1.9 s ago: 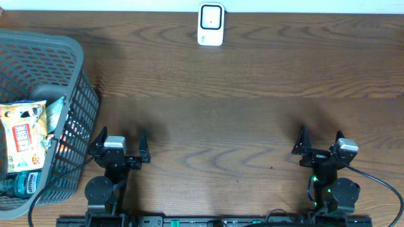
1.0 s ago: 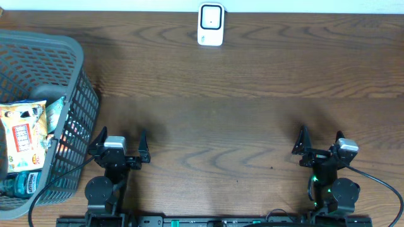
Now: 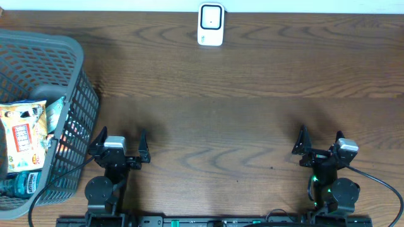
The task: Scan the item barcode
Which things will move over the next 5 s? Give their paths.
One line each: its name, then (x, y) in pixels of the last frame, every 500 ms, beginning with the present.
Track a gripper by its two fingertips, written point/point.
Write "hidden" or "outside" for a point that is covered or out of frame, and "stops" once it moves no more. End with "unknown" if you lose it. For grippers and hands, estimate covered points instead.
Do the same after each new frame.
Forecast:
robot's left gripper: (109, 128)/(143, 130) (109, 128)/(143, 130) (109, 128)/(143, 130) (109, 128)/(143, 130) (109, 128)/(143, 130) (109, 128)/(143, 130) (109, 128)/(143, 130) (109, 128)/(143, 130) (121, 124)/(153, 131) (126, 108)/(159, 120) (135, 87)/(166, 94)

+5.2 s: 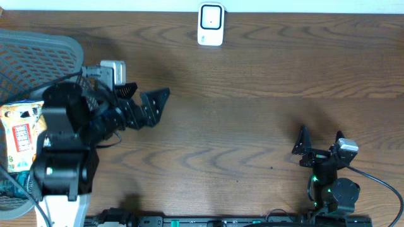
small orange packet: hidden hidden hidden (56, 143) (60, 144) (64, 145) stops
yellow snack bag: (25, 136) (25, 136) (25, 136) (25, 136) (29, 136) (34, 135) (37, 135) (37, 135) hidden hidden (37, 135)
light teal wipes pack: hidden hidden hidden (53, 115) (58, 115) (63, 115) (67, 115) (67, 115) hidden hidden hidden
teal mouthwash bottle: (20, 185) hidden hidden (21, 185) (25, 184) (30, 184) (33, 183) hidden hidden hidden (33, 183)
robot's left gripper: (136, 84)/(166, 88) (42, 74)/(68, 46) (28, 126)/(41, 93) (53, 133)/(68, 107) (72, 124)/(84, 109) (84, 119)/(88, 114) (67, 115)/(71, 109) (66, 139)/(75, 113) (77, 140)/(83, 109) (77, 141)/(79, 111) (86, 142)/(89, 115)

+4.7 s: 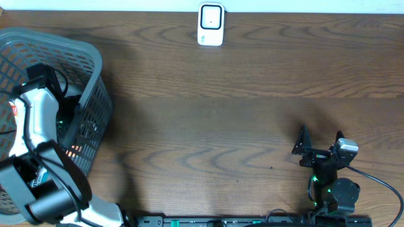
small dark green box: hidden hidden hidden hidden (169, 67) (192, 94) (207, 112) stops
robot's left gripper: (81, 143)/(83, 114) (88, 141)/(90, 114) (87, 130)/(89, 116) (45, 108)/(44, 89) (112, 63)/(119, 47) (198, 96)/(214, 95) (200, 110)/(215, 110) (200, 109)/(217, 109) (185, 92)/(215, 92) (53, 79)/(89, 51) (39, 140)/(52, 107)

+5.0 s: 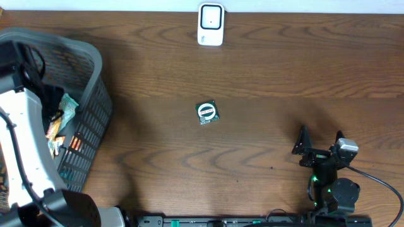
small orange packet: (67, 146) (67, 146) hidden hidden (29, 91) (42, 77) (120, 65) hidden (229, 117) stops
robot's left gripper: (39, 140)/(52, 107) (66, 154)/(75, 125) (72, 153)/(80, 127) (74, 148)/(78, 135) (33, 106)/(35, 88) (37, 98)/(38, 83) (109, 66)/(114, 55) (219, 81)/(231, 79) (220, 105)/(240, 106) (190, 60)/(227, 62) (27, 100)/(54, 66)

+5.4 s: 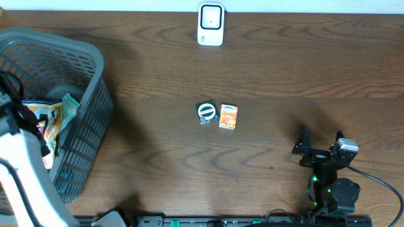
yellow snack bag: (37, 135) (39, 135) (42, 134) (44, 134) (39, 114) (50, 93) (101, 113) (152, 132) (173, 140) (175, 140) (180, 137)
robot's left gripper: (29, 153)/(9, 120) (46, 144)/(17, 127) (50, 146)/(29, 135) (46, 148)/(45, 147) (23, 126)/(22, 124) (14, 68)/(13, 67) (144, 51)/(146, 50) (160, 84)/(162, 84) (150, 108)/(175, 107) (167, 134)/(194, 137) (177, 137)/(180, 137)

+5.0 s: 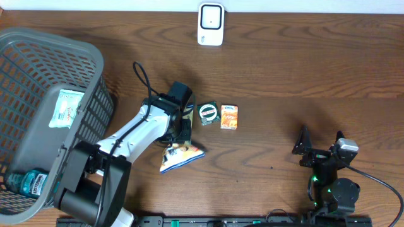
yellow snack bag: (180, 137) (183, 112) stops
light teal wipes pack: (67, 108) (67, 108) (67, 108) (67, 108) (66, 108) (66, 108) (65, 108) (63, 108) (49, 86) (74, 44) (143, 26)
robot's left gripper: (177, 137)/(180, 137) (171, 107)/(190, 108) (140, 44)/(179, 45) (8, 80)/(47, 57) (18, 97)/(54, 86) (51, 112)/(81, 107) (54, 110)/(81, 106) (62, 109)/(72, 107) (41, 89)/(52, 85) (56, 18)/(66, 15) (209, 31)/(218, 33)

